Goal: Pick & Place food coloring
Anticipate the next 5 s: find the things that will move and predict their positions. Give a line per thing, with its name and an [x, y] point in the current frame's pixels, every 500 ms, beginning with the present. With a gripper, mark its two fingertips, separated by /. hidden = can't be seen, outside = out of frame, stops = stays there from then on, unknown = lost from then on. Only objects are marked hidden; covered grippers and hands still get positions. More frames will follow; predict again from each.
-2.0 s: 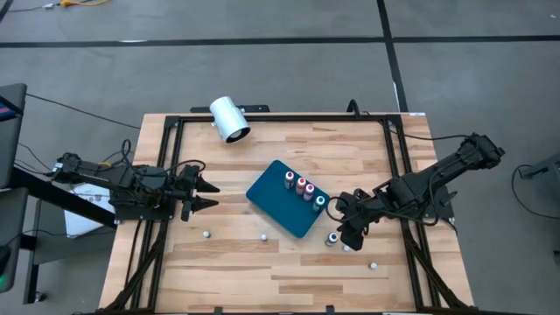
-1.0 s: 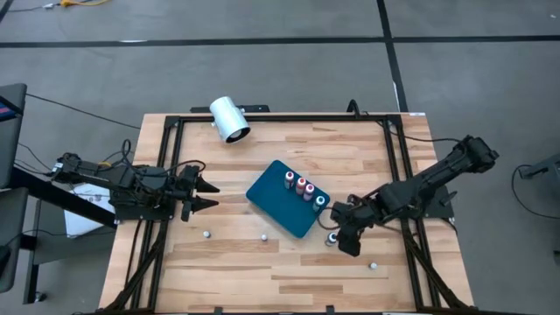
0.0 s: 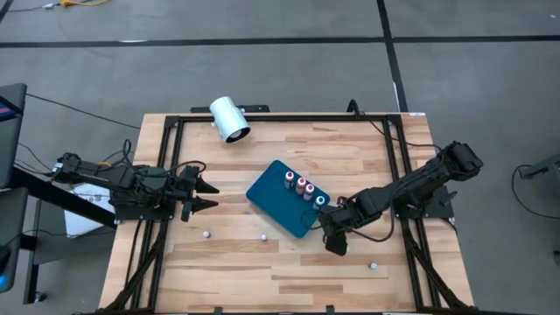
black food coloring bottle: [331, 240] [329, 240] [327, 239] [324, 240] [314, 230] [302, 204] [294, 188] [288, 175] [281, 164] [276, 164] hidden
robot's right gripper: [329, 238]/[332, 226] [328, 236]/[330, 228] [327, 236]/[328, 229] [326, 241]/[326, 233] [316, 230]/[317, 222] [304, 205]/[304, 197] [292, 183]/[293, 175] [289, 177]/[291, 169] [281, 169]/[283, 161] [275, 165]/[277, 157] [280, 171]/[281, 163]

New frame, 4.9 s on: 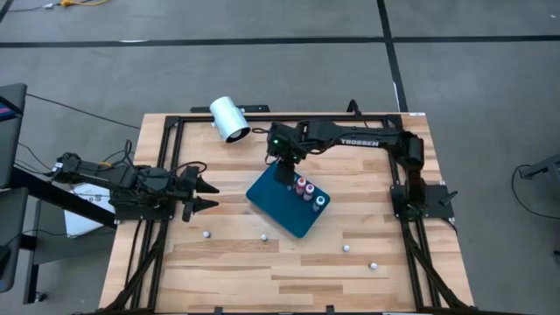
robot's right gripper: [279, 169]/[281, 161] [278, 171]/[280, 162] [278, 175]/[279, 167] [279, 173]/[281, 165] [281, 174]/[283, 164] [290, 173]/[292, 163] [287, 172]/[288, 161] [286, 174]/[288, 163] [300, 180]/[303, 169] [323, 178]/[325, 168] [344, 187]/[345, 177]

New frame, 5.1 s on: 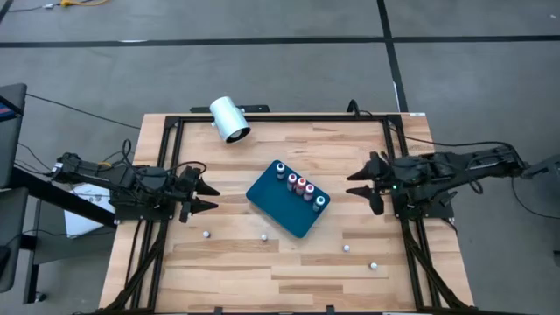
robot's left gripper: [221, 194]/[219, 205] [221, 194]/[219, 205] [221, 194]/[219, 205] [218, 210]/[215, 219] [215, 219]/[219, 228] [204, 220]/[213, 227] [202, 226]/[210, 233] [200, 227]/[210, 233] [200, 226]/[211, 230] [200, 230]/[211, 235] [201, 234]/[212, 239]
robot's right gripper: [347, 190]/[347, 180] [359, 192]/[358, 181] stops

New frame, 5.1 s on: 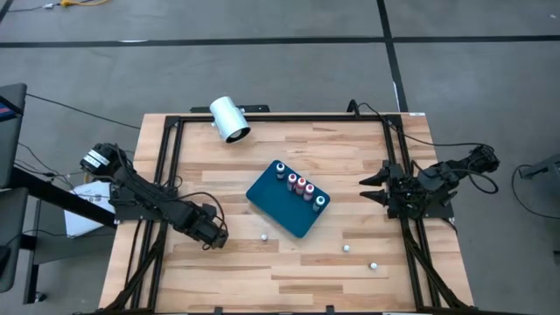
robot's left gripper: [202, 235]/[212, 239] [203, 235]/[211, 238] [203, 235]/[210, 238] [202, 232]/[208, 235] [202, 232]/[209, 236] [203, 233]/[207, 235] [204, 232]/[208, 234] [226, 199]/[229, 201] [253, 171]/[256, 174] [264, 177]/[267, 180] [271, 179]/[274, 181]

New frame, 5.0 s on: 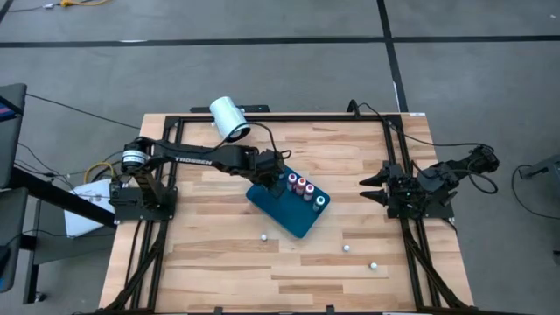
robot's left gripper: [271, 179]/[274, 181] [271, 179]/[274, 182] [268, 180]/[271, 183] [267, 183]/[270, 186] [265, 188]/[268, 191] [266, 188]/[268, 190] [265, 189]/[268, 192] [260, 191]/[264, 195] [258, 193]/[262, 197] [243, 207]/[247, 213] [241, 235]/[245, 240]

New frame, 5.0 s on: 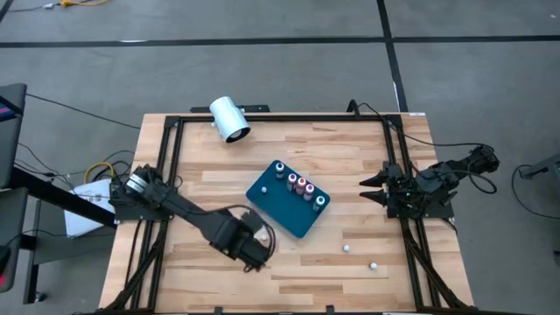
robot's left gripper: [241, 235]/[245, 240] [255, 256]/[258, 263] [263, 251]/[267, 257] [267, 237]/[272, 240] [262, 237]/[267, 240] [259, 234]/[264, 238] [259, 235]/[264, 238] [264, 233]/[269, 237] stops

